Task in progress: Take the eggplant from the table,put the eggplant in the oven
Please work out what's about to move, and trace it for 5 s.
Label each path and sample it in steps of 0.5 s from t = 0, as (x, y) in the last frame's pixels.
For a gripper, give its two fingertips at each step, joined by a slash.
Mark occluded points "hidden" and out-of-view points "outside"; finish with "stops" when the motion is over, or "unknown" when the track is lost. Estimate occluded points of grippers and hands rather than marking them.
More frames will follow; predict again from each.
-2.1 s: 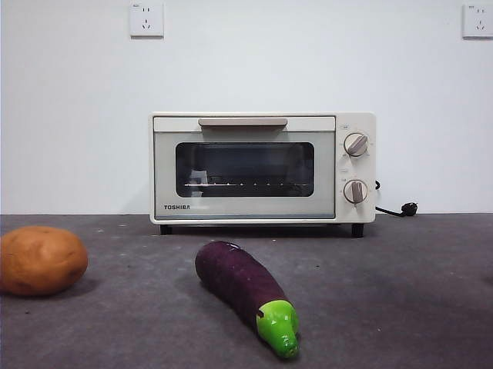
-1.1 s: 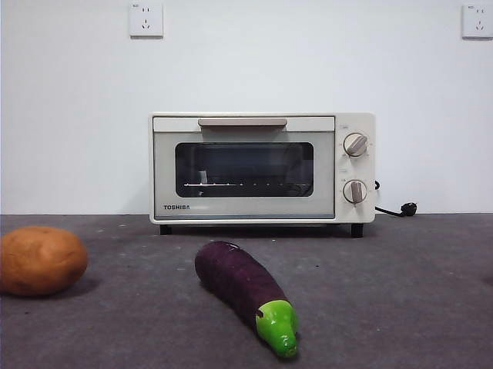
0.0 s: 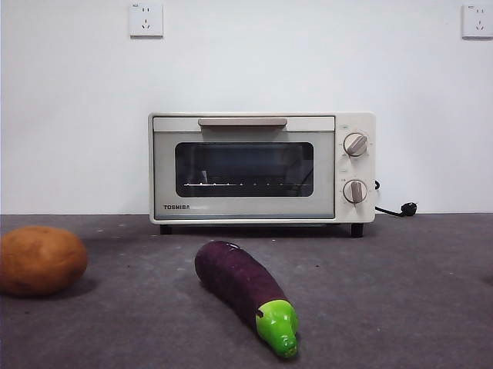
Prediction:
left gripper: outside outside outside outside outside outside (190, 25)/(191, 22) (214, 68)/(215, 66) (222, 99)/(223, 96) (224, 112)/(226, 110) (222, 114)/(224, 111)

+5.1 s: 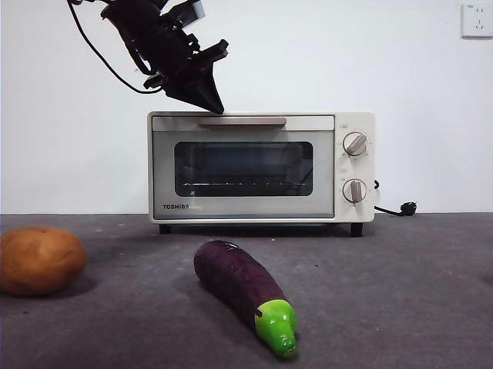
oven door with glass window: (243, 168) (243, 168) (243, 167) (243, 175) (243, 200) (243, 226) stops
left gripper: (221, 114)/(223, 111) (224, 116)/(227, 114) (241, 120)/(244, 118) (265, 142)/(268, 139) (282, 160)/(285, 157) (288, 91)/(291, 88) (291, 1)/(294, 0) outside outside outside outside

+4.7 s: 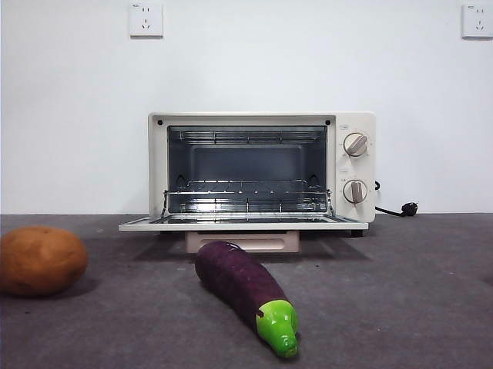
purple eggplant: (246, 293) (246, 293) (246, 293) (246, 293) (246, 293) (246, 293) (246, 293) (249, 292) (239, 293) (210, 246) (218, 153)
right gripper: outside outside (248, 0)/(312, 22) (245, 62)/(318, 89) (213, 147)/(299, 174) (194, 218)/(292, 237) (203, 274)/(307, 284) (227, 305)/(305, 306) (228, 314)/(282, 306) (202, 267)/(249, 258) (211, 168)/(250, 167)

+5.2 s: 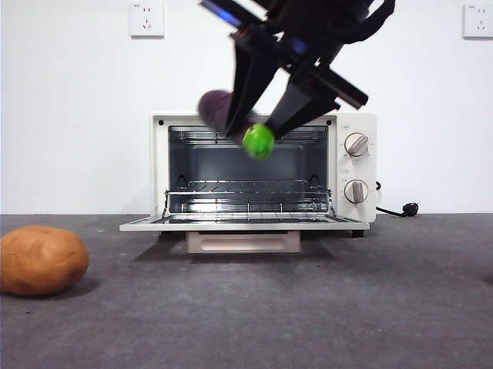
purple eggplant: (234, 123) (274, 141) (253, 153) (260, 163) (273, 163) (280, 168) (281, 173) (286, 176) stops
right gripper: (227, 136)/(262, 138) (268, 152)/(297, 157) (246, 163)/(270, 168) (250, 173)/(272, 179) (264, 172)/(284, 177) (270, 173)/(291, 179) (268, 173)/(294, 181) (267, 174)/(299, 184) (261, 174)/(303, 185) (264, 160)/(307, 171) (271, 158)/(314, 170)

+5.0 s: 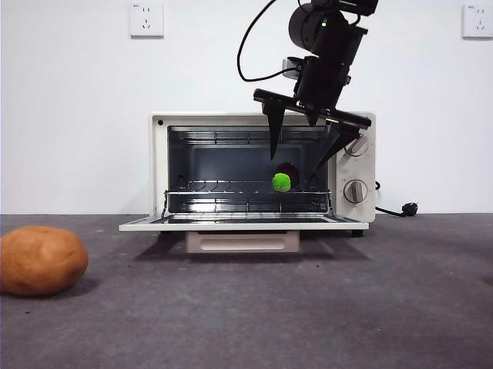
right gripper: (271, 160)/(314, 171) (266, 113)/(312, 125) outside outside outside outside outside outside outside outside outside

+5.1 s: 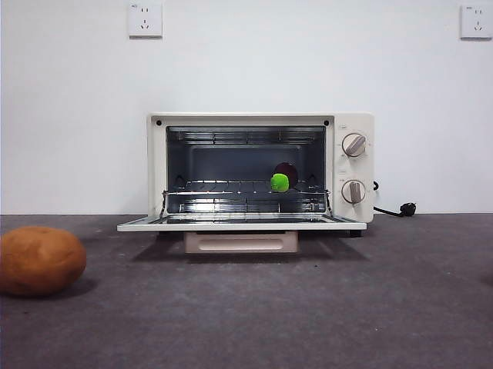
purple eggplant: (286, 177) (286, 177) (286, 177) (286, 177) (286, 177) (286, 177) (284, 169) (283, 166) (280, 168) (278, 171) (278, 171)
oven door with glass window: (243, 226) (243, 226) (243, 226) (243, 226) (243, 226) (243, 226) (243, 201) (243, 181) (243, 167) stops
left gripper: outside outside (84, 103)/(86, 100) (80, 177)/(82, 174) (108, 240)/(111, 236) (132, 246)/(134, 242) (147, 216)/(148, 213) (157, 187)/(158, 184) (166, 148)/(166, 145) (164, 142)/(165, 139) (171, 133)/(171, 130)

